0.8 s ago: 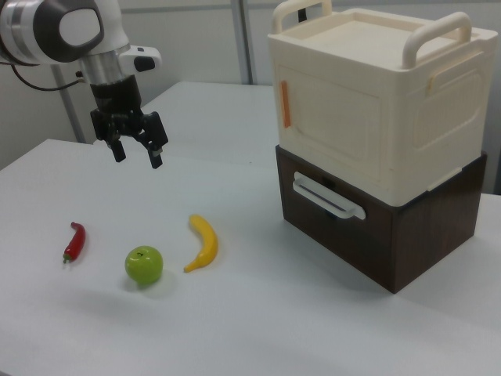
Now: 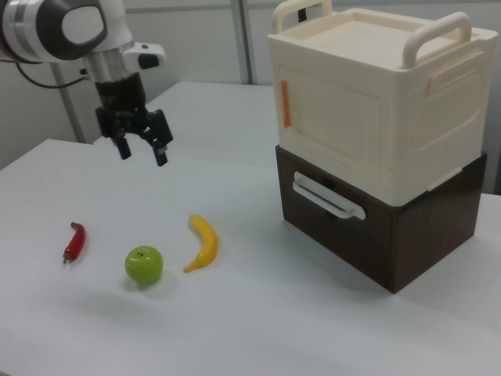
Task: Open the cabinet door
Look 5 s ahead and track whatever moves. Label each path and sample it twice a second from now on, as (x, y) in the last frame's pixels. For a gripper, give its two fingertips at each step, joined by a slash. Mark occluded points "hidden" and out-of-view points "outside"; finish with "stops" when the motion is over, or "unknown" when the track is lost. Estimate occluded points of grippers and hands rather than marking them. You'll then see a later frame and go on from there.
gripper: (163, 164)/(131, 158) (223, 149)/(195, 138) (277, 122)/(251, 109) (293, 123)/(270, 110) (297, 114)/(278, 104) (292, 111)/(284, 108) (289, 110)/(285, 109) (281, 114)/(277, 112) (273, 123)/(260, 117) (264, 90)/(243, 80) (273, 59)/(248, 48)

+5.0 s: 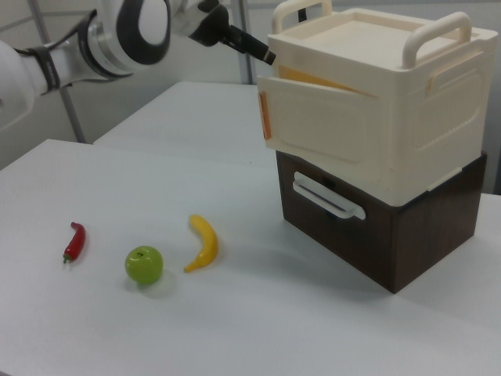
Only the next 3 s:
cream cabinet door with orange handle: (319, 127) (315, 130) (313, 139) (318, 159) (321, 173) stops
gripper: (274, 60)/(249, 48) (280, 70)/(255, 59) (275, 84)/(249, 80) (276, 110)/(243, 109) (264, 117)/(229, 117) (204, 134)/(170, 131) (162, 161)/(130, 157)

